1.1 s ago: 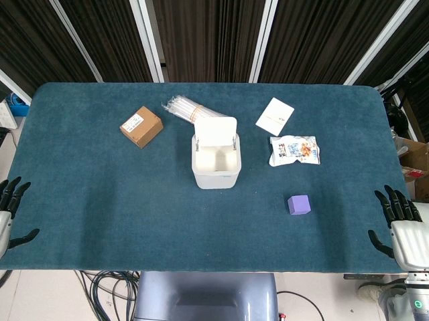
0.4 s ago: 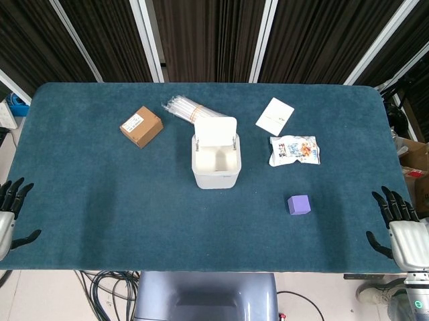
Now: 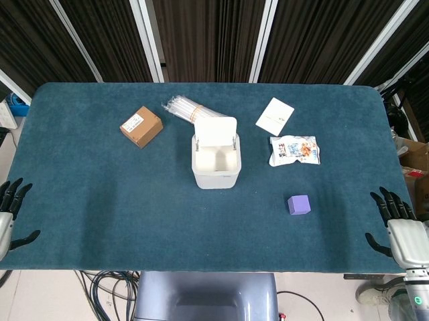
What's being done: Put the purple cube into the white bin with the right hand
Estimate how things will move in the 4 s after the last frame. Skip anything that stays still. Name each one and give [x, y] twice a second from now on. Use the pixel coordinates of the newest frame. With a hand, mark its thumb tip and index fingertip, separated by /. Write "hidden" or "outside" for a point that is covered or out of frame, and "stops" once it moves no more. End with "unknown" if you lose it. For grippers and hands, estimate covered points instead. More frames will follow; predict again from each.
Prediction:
purple cube: [299, 205] [299, 205] [299, 205] [298, 203] [303, 182] [286, 160] [244, 151] [224, 157] [214, 168]
left robot hand: [40, 231]/[32, 185] [40, 231]/[33, 185] [38, 231]/[30, 184] [37, 231]/[30, 185] [36, 232]/[28, 186] [34, 232]/[26, 186] stops
right robot hand: [366, 233]/[371, 193] [329, 225]/[319, 188] [310, 220]/[295, 188] [301, 215]/[290, 191] [301, 191]/[296, 171] [284, 171]/[279, 149] [244, 162]/[235, 140] [224, 167]/[215, 146] [231, 173]/[214, 130]

